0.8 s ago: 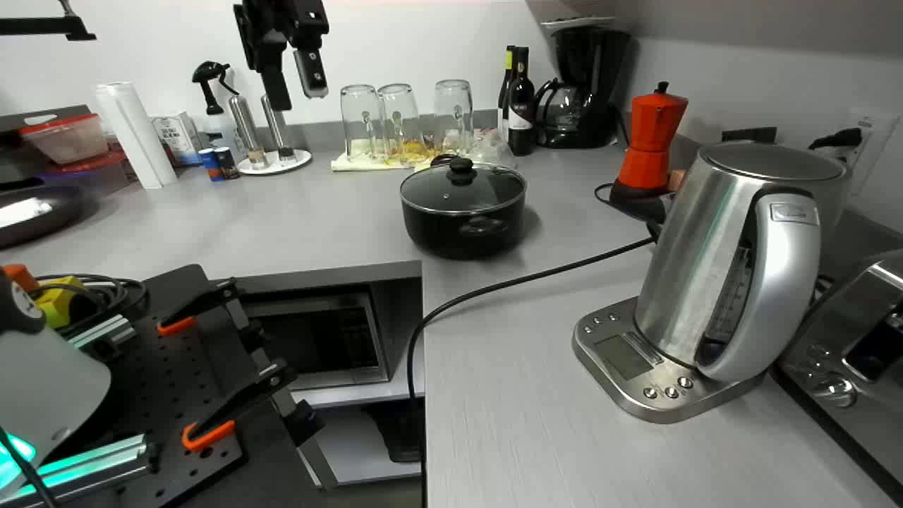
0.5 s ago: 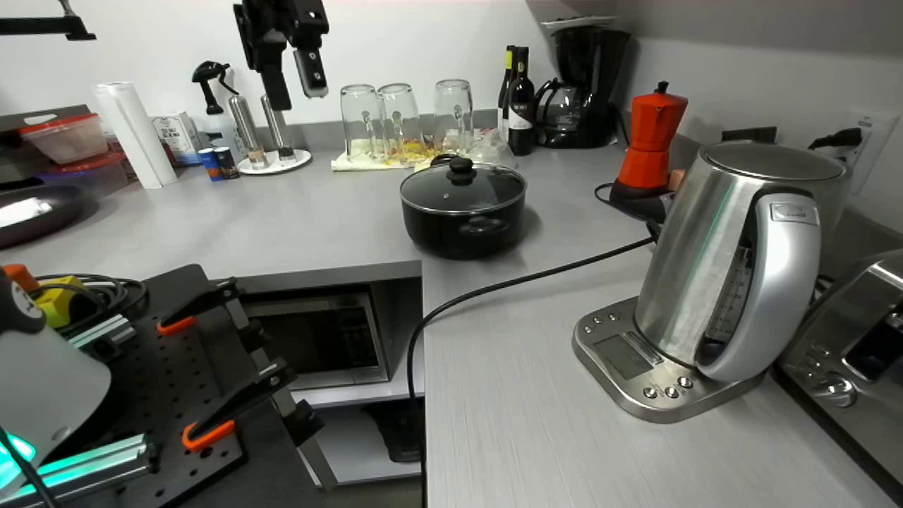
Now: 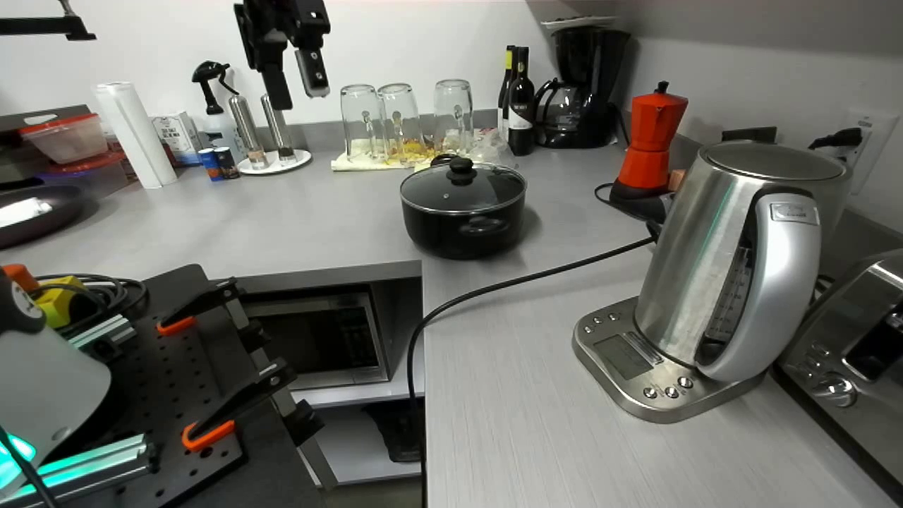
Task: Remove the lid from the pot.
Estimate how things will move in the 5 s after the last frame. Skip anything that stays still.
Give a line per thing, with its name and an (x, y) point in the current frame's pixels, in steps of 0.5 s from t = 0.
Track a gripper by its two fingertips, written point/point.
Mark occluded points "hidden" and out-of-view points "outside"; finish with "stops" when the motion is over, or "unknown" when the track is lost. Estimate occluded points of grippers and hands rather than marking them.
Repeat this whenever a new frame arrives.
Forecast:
glass lid with black knob: (463, 186) (463, 186) (463, 186) (463, 186) (463, 186) (463, 186) (463, 186) (471, 185) (471, 179) (461, 144) (419, 135)
gripper: (323, 98)/(289, 112) (384, 96)/(336, 108) (453, 100)/(398, 109) (473, 110)/(423, 118) (487, 136)/(441, 142) (495, 160)/(450, 164) (493, 162)/(449, 165) (481, 167)/(458, 168) (483, 161)/(460, 163) (477, 118)/(453, 123) (425, 110)/(404, 117)

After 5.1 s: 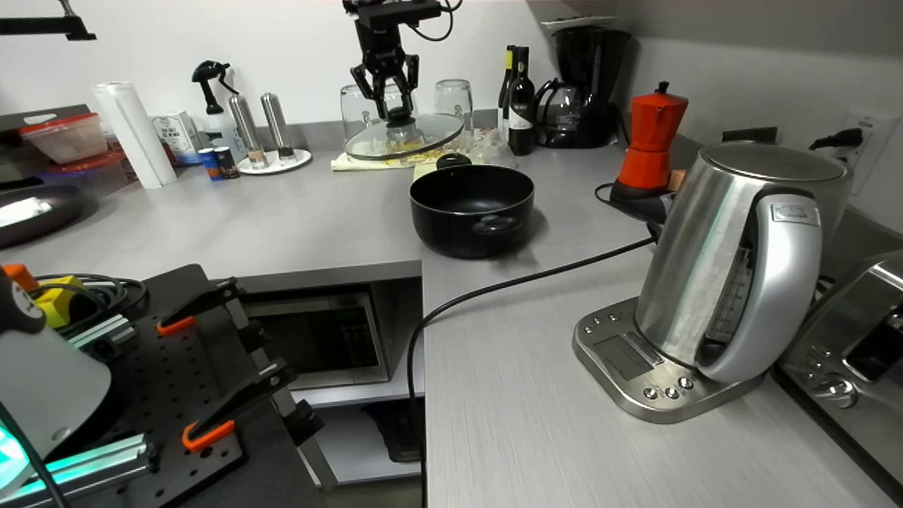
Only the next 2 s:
glass lid with black knob: (404, 135) (352, 161) (350, 180) (351, 199) (353, 217)
gripper: (407, 114)/(388, 121) (354, 140)/(338, 146) (329, 171)/(317, 177) (343, 202)/(334, 209) (351, 198)/(344, 206)

